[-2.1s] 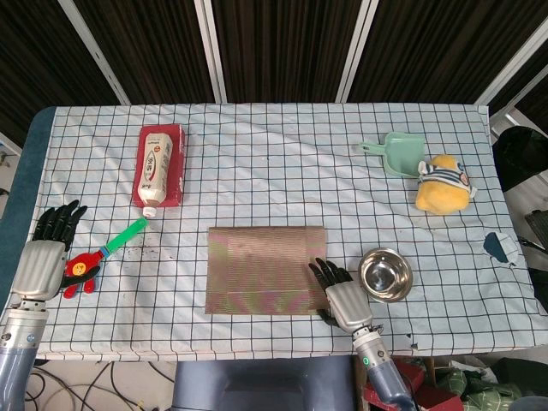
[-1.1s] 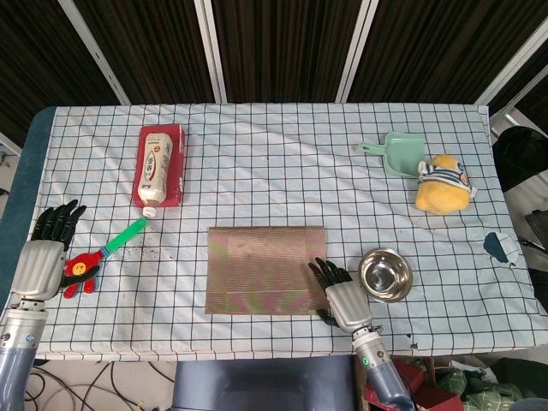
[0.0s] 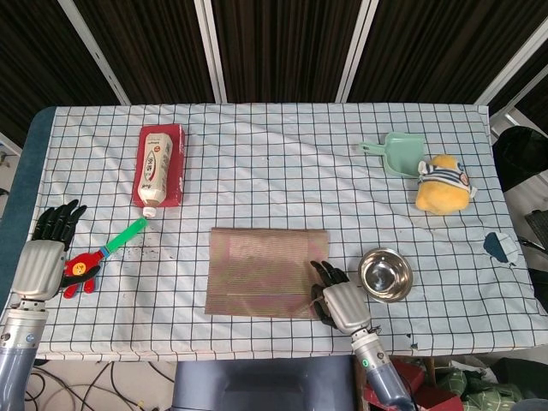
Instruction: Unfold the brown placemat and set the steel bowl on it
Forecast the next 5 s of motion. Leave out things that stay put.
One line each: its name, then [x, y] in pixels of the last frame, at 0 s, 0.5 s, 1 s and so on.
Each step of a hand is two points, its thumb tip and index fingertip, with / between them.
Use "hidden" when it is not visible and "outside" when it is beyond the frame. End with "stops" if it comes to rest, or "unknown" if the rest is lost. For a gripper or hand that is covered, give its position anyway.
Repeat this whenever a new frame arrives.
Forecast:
brown placemat: [268, 273] [269, 272] [274, 257] [273, 235] [272, 230] stops
left robot hand: [99, 268]/[86, 205] [98, 266]/[84, 203] [97, 264]/[84, 202] [97, 264]/[83, 201] [97, 264]/[84, 201] [99, 266]/[86, 203] [101, 269]/[91, 208] [103, 274]/[98, 214] [134, 288]/[143, 237] [179, 309]/[205, 271] [204, 316]/[234, 282]
right robot hand: [315, 303]/[314, 297] [315, 278]/[313, 271] [317, 225]/[315, 219] [316, 170]/[316, 162] [308, 171]/[320, 125] [324, 201]/[332, 143] [365, 246]/[370, 187] [403, 287]/[408, 231] [420, 289]/[430, 234] [428, 284]/[443, 228] [431, 281]/[447, 226]

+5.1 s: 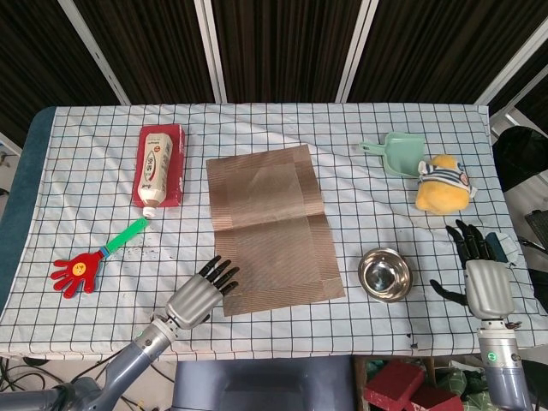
brown placemat: [271, 229] [271, 229] [271, 229] [271, 229] [271, 229] [271, 229] [271, 229] [273, 234] [274, 242] [274, 258] [260, 265]
left robot hand: [208, 317]/[238, 283] [219, 319]/[247, 286] [224, 317]/[250, 288] [225, 314]/[250, 288] [225, 312]/[248, 287] [227, 311]/[246, 289] [229, 309]/[244, 289] [238, 314]/[253, 298] [248, 323]/[262, 310] [245, 339]/[257, 328] [211, 328]/[220, 318]
right robot hand: [431, 281]/[447, 226] [430, 280]/[446, 227] [430, 280]/[446, 227] [430, 279]/[447, 227] [431, 278]/[447, 226] [432, 277]/[448, 226] [433, 277]/[449, 226] [437, 273]/[454, 224] [441, 270]/[460, 221] stops

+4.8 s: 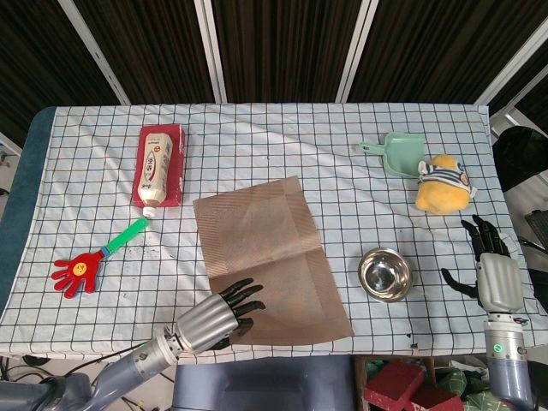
brown placemat: [269, 265] [247, 265] [226, 256] [222, 248] [219, 246] [217, 247] stops
left robot hand: [230, 342]/[241, 333] [181, 307]/[188, 296] [145, 273]/[150, 263] [140, 252]/[143, 243] [137, 240]/[139, 227] [128, 243]/[128, 213] [115, 253]/[110, 203] [101, 265]/[87, 210] [99, 260]/[83, 206] [97, 255]/[81, 202] [94, 251]/[76, 197]
right robot hand: [442, 269]/[462, 221] [439, 272]/[456, 223] [437, 273]/[454, 224] [436, 273]/[453, 225] [435, 273]/[452, 225] [433, 274]/[448, 225] [426, 273]/[437, 221] [401, 257]/[400, 205] [361, 239]/[342, 198] [341, 234]/[317, 197] [327, 232]/[298, 201]

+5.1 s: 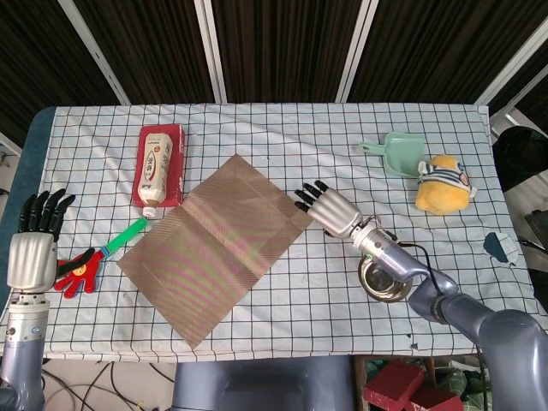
brown placemat: [215, 249] [215, 249] [215, 249] [215, 249] [215, 249] [215, 249] [215, 249] [215, 249] [217, 249] [230, 248] [244, 250]
left robot hand: [93, 250]/[74, 196] [90, 247]/[69, 193] [90, 247]/[67, 192] [90, 246]/[66, 191] [90, 245]/[66, 191] [89, 245]/[65, 190] [90, 245]/[66, 190] [92, 247]/[68, 191] [93, 247]/[68, 191] [98, 249]/[77, 193] [104, 254]/[86, 198]
right robot hand: [325, 232]/[295, 203] [317, 228]/[289, 199] [312, 229]/[285, 201] [311, 230]/[286, 203] [308, 229]/[285, 203] [304, 229]/[282, 203] [301, 228]/[283, 208] [303, 224]/[296, 216] [302, 224]/[297, 217] [316, 226]/[313, 218] [335, 237]/[332, 228]

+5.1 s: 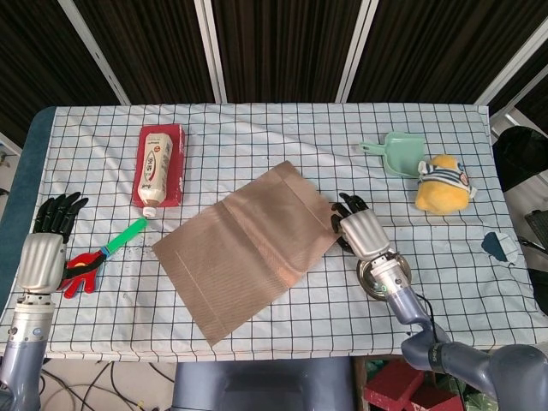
brown placemat: [247, 251] [253, 258] [254, 265] [251, 269] [248, 271] stops
left robot hand: [105, 255]/[87, 199] [108, 258]/[93, 201] [111, 260]/[98, 203] [111, 260]/[98, 202] [111, 260]/[98, 202] [111, 260]/[98, 203] [111, 260]/[97, 203] [109, 261]/[96, 204] [108, 261]/[94, 204] stops
right robot hand: [338, 240]/[336, 230] [345, 263]/[343, 253] [343, 284]/[342, 274] [335, 304]/[334, 294] [328, 317]/[327, 307] [325, 325]/[322, 315] [329, 328]/[317, 299] [342, 324]/[329, 283] [357, 316]/[349, 275] [370, 306]/[371, 272] [375, 298]/[377, 270]

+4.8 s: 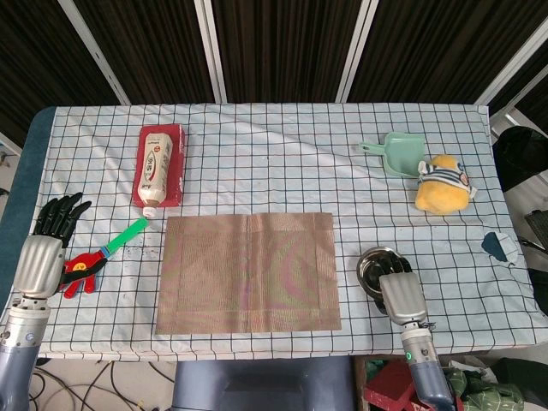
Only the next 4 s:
steel bowl: [384, 274] [376, 268] [355, 260] [318, 257] [282, 259] [264, 261] [262, 268] stops
left robot hand: [106, 259]/[91, 202] [107, 259]/[91, 203] [107, 259]/[91, 202] [106, 259]/[90, 202] [105, 258]/[88, 200] [104, 256]/[86, 198] [104, 256]/[87, 198] [103, 259]/[86, 198] [93, 261]/[79, 201]
right robot hand: [376, 301]/[380, 267] [373, 293]/[373, 275] [358, 286]/[356, 274] [325, 285]/[322, 272] [290, 285]/[286, 273] [273, 286]/[268, 271] [289, 295]/[277, 258] [354, 288]/[345, 242] [428, 289]/[433, 233]

